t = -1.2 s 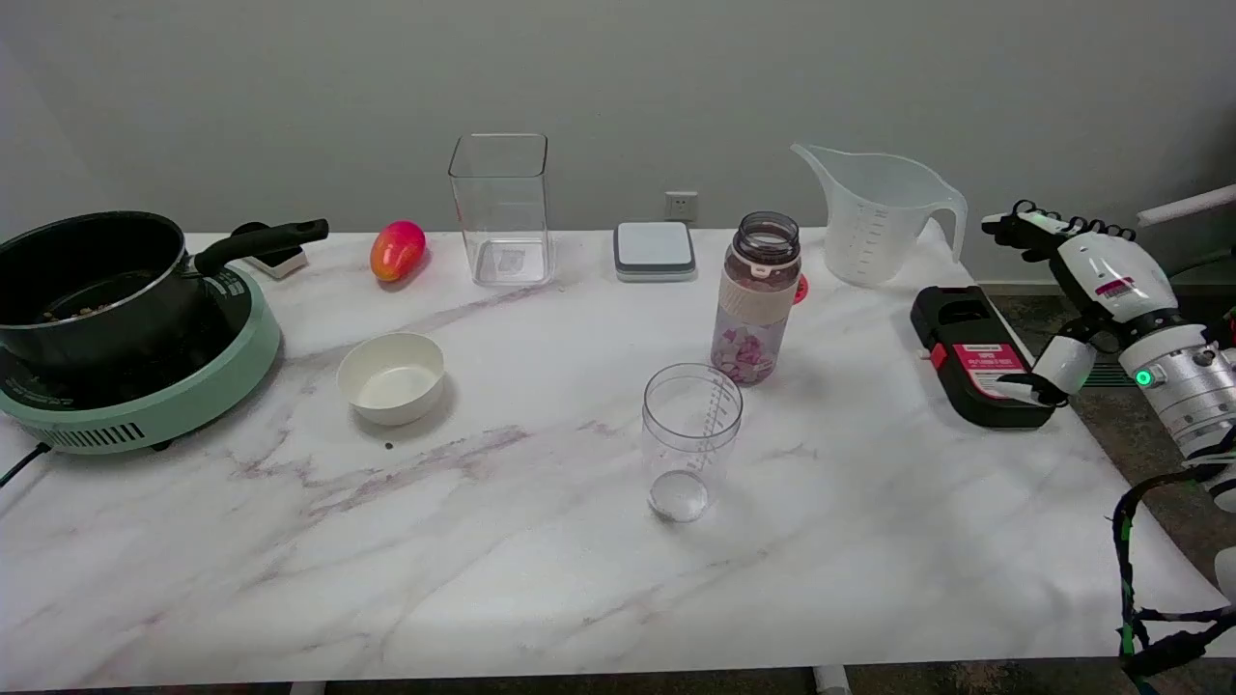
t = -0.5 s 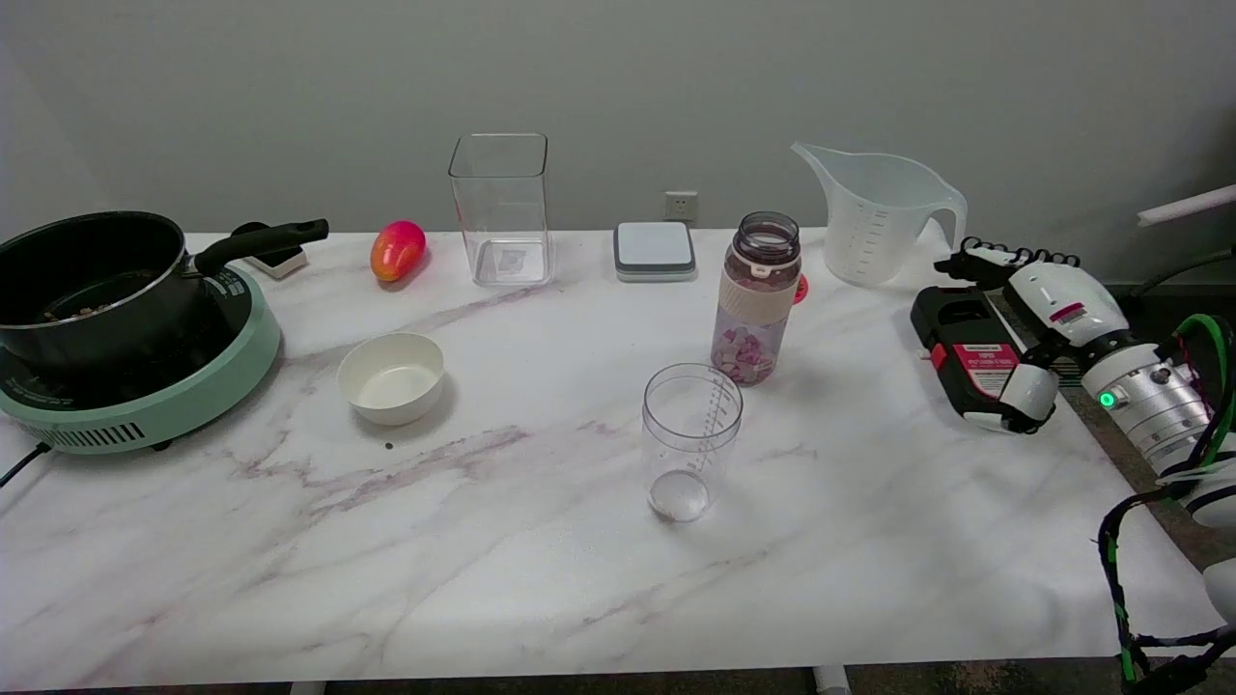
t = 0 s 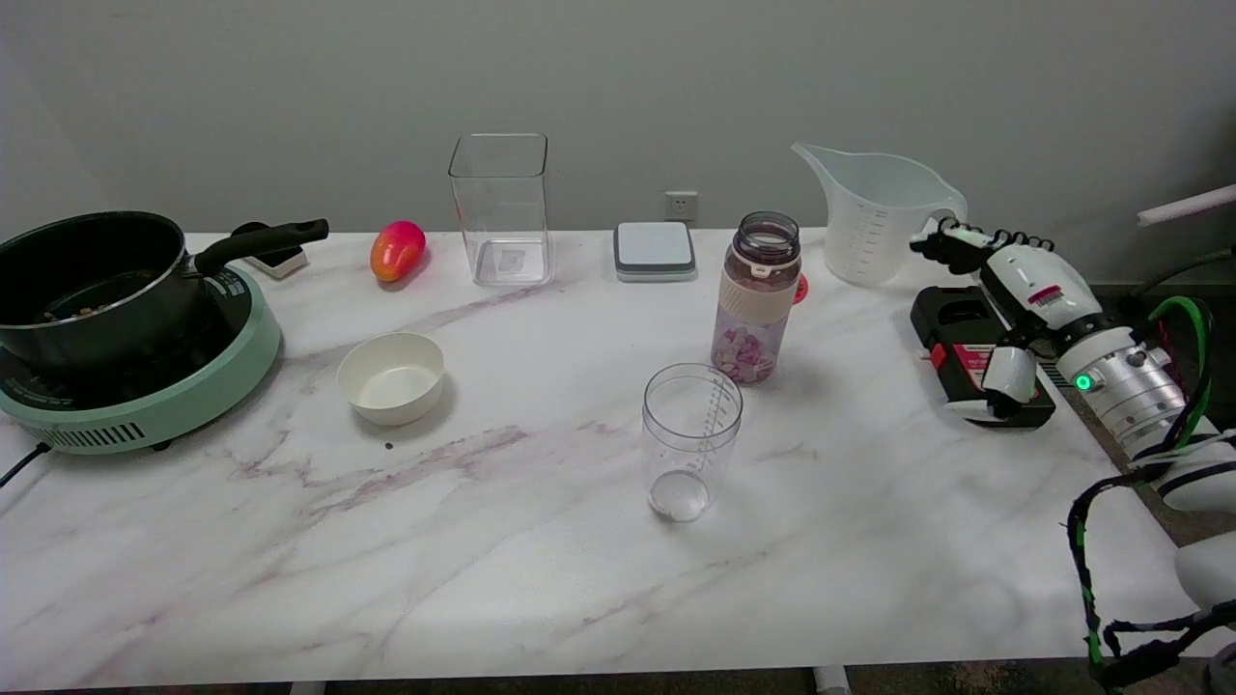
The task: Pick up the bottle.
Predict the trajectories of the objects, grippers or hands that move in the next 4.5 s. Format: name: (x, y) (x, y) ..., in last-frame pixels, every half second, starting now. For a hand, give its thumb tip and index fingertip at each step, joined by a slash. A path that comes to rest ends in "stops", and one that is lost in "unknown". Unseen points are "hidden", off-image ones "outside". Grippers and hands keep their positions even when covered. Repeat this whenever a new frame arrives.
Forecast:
five-fingered robot hand: (946, 407)/(912, 245) (934, 352)/(954, 166) (952, 346)/(957, 181) (934, 355)/(926, 203) (878, 353)/(853, 202) (827, 352)/(793, 205) (780, 350)/(757, 214) (736, 336)/(735, 225) (717, 313)/(729, 240) (734, 299)/(742, 251)

